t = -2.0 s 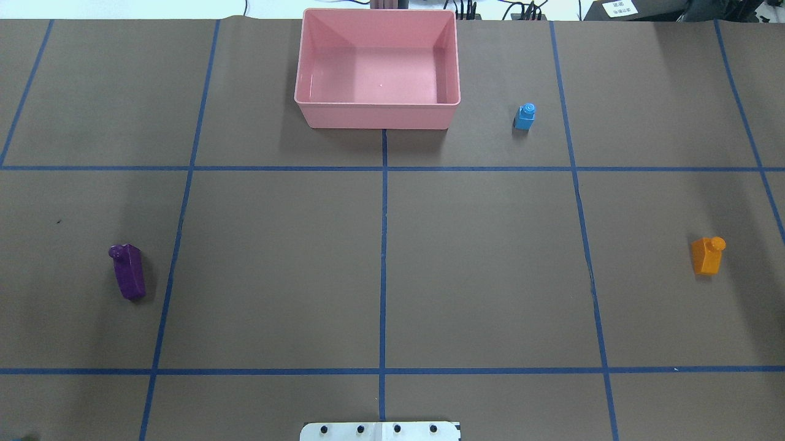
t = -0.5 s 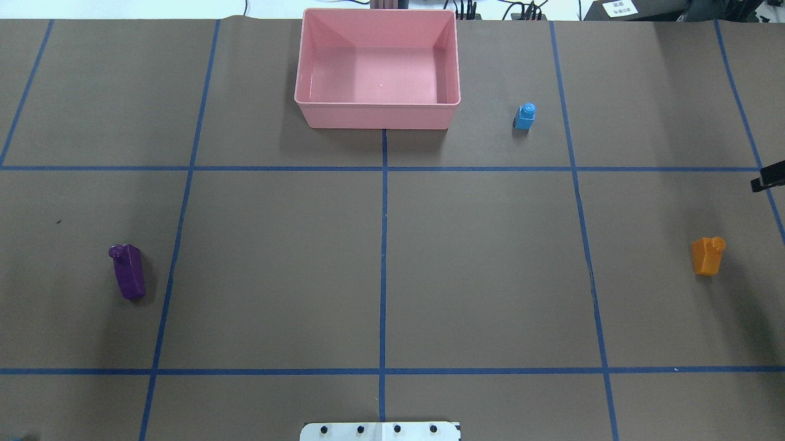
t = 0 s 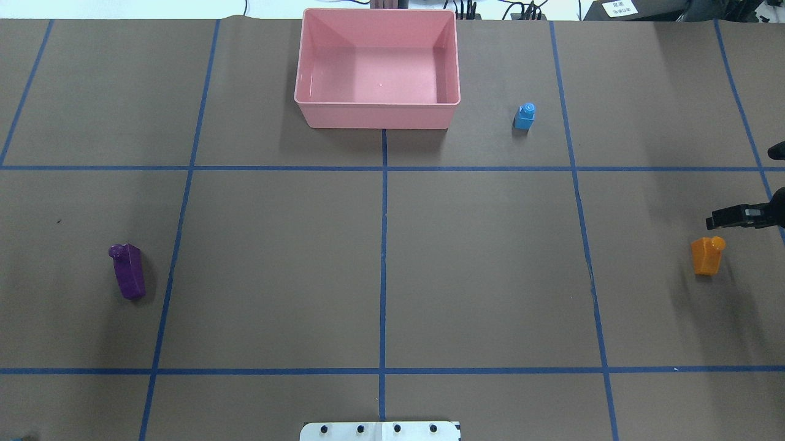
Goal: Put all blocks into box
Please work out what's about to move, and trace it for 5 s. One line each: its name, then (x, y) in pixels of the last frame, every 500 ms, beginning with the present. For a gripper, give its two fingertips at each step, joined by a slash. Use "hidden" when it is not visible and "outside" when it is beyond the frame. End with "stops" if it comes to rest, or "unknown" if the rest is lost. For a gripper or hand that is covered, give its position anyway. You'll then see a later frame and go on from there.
orange block: (708, 255) (708, 255) (706, 255) (681, 226) (634, 164) (539, 81) (457, 37) (424, 68) (412, 78) stops
robot's left gripper: outside outside outside outside outside outside outside outside outside outside (14, 187)/(64, 179)
robot's right gripper: (707, 228)/(753, 226) (687, 246)/(731, 244) (694, 253)/(716, 253) (685, 238)/(701, 238) (627, 159)/(644, 160) (521, 67)/(539, 69) (439, 29)/(456, 31) (409, 49)/(427, 51) (394, 39)/(438, 45) (411, 23)/(460, 29) (503, 51)/(554, 54)

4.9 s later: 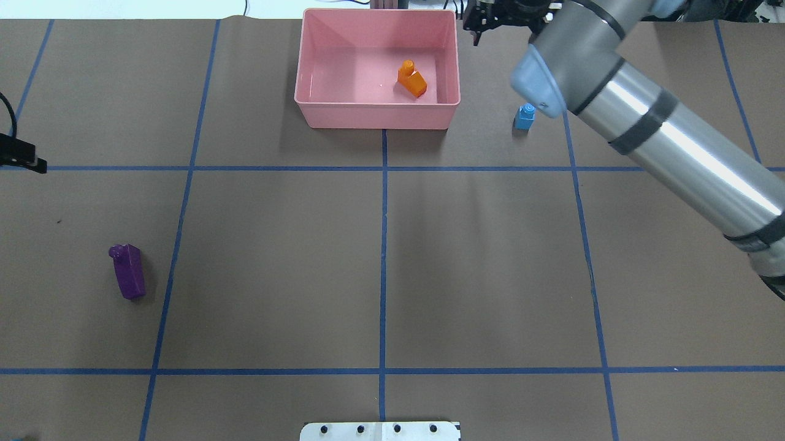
purple block: (128, 271) (128, 271) (128, 271) (128, 271) (128, 271) (137, 261) (157, 235) (187, 181) (257, 76) (305, 40) (327, 64)
robot's left gripper: outside/(44, 168) (70, 228)/(120, 217) (99, 254)/(148, 244) (103, 262)/(149, 253) (119, 267)/(150, 262) (121, 268)/(147, 264) (139, 256)/(157, 254) (195, 148)/(213, 145) (263, 45)/(281, 41) (310, 31)/(326, 29) (329, 58)/(369, 55)
robot's right gripper: (479, 43)/(529, 47) (570, 80)/(620, 79) (578, 86)/(628, 84) (577, 87)/(627, 85) (576, 88)/(626, 86) (574, 88)/(624, 87) (573, 91)/(622, 90) (571, 94)/(620, 92) (570, 95)/(619, 93) (566, 94)/(614, 92) (560, 92)/(607, 90)

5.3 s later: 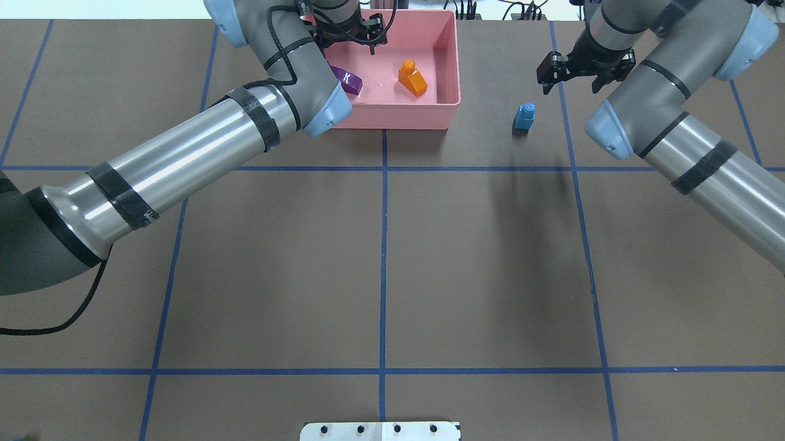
small blue block: (525, 118) (525, 118) (525, 116) (521, 95) (474, 62) (413, 31) (386, 40) hidden (359, 105) stops
robot's left gripper: (327, 54)/(371, 51) (323, 55)/(367, 53) (321, 58)/(365, 56) (312, 62)/(356, 62) (245, 57)/(290, 65) (172, 50)/(215, 59) (159, 55)/(202, 64) (144, 70)/(186, 81) (87, 124)/(131, 135) (14, 222)/(56, 239) outside/(9, 346)
robot's right gripper: (546, 91)/(592, 89) (507, 106)/(548, 106) (507, 117)/(539, 117) (514, 102)/(529, 103) (485, 42)/(500, 47) (399, 33)/(414, 39) (365, 55)/(385, 62) (357, 46)/(401, 59) (408, 43)/(457, 48) (513, 85)/(564, 85) (582, 117)/(635, 114)

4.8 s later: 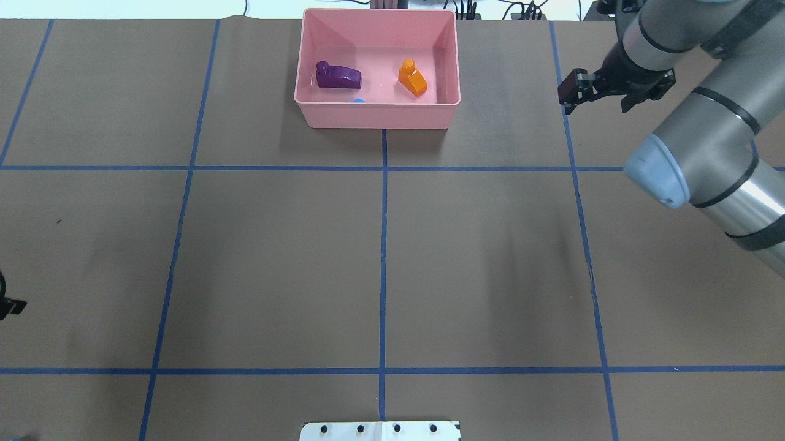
long blue block: hidden hidden hidden hidden hidden hidden (61, 412) (138, 322) (195, 231) (288, 108) (345, 54)
robot's left gripper: outside/(25, 301) outside/(10, 392) outside outside outside outside (48, 431)/outside (144, 301)/(160, 304) (226, 167)/(245, 166) (305, 61)/(324, 58) (341, 35)/(358, 29)
robot's right gripper: (565, 108)/(617, 106) (585, 119)/(638, 116) stops

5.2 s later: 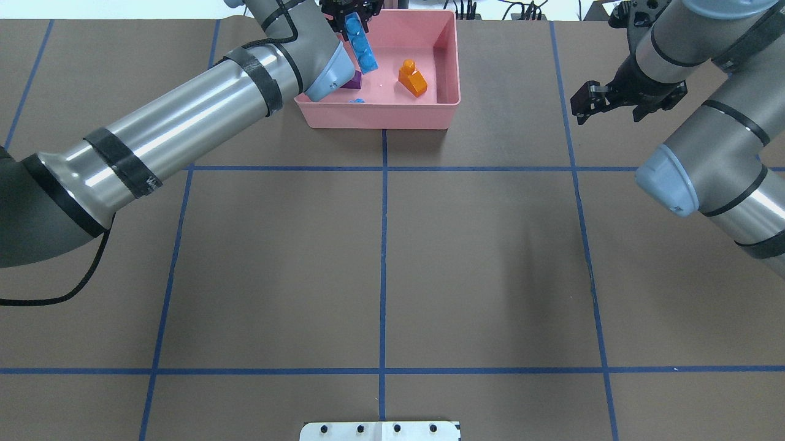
small blue block: (359, 105) hidden (342, 103) stops
long blue block: (361, 43) (387, 78) stops
robot's left gripper: (349, 37)/(365, 31) (353, 51)/(396, 36) (284, 50)/(333, 50) (138, 30)/(186, 47) (16, 34)/(59, 57) outside/(28, 92) stops
robot's right gripper: (581, 120)/(633, 117) (581, 120)/(633, 117) (627, 142)/(680, 137) (718, 200)/(775, 191) outside outside outside outside outside outside outside

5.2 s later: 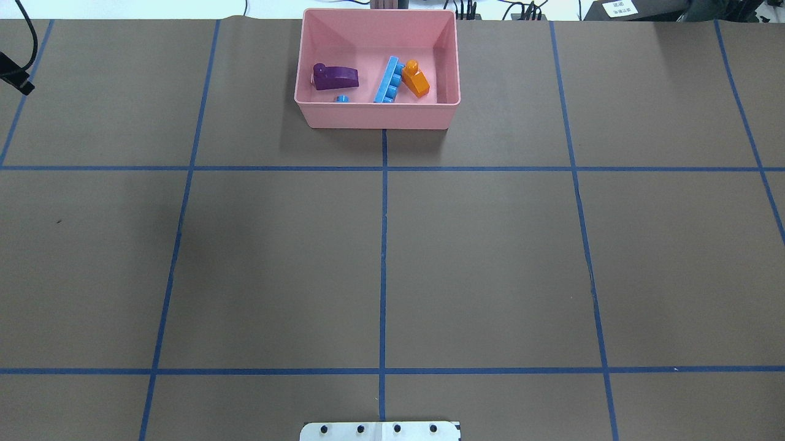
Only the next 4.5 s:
green block: hidden hidden hidden hidden hidden hidden (673, 81) (547, 46) (420, 30) (413, 56)
robot's left gripper: outside/(28, 90) outside/(28, 89) outside/(29, 87) outside/(29, 97) outside/(29, 104) outside/(32, 103) outside/(37, 99) (2, 85)/(42, 99) (4, 82)/(45, 96) (6, 81)/(47, 94)
robot's right gripper: outside outside outside outside outside outside (629, 56)/(649, 58) (460, 18)/(479, 22) (414, 19)/(431, 23) (405, 35)/(436, 42)

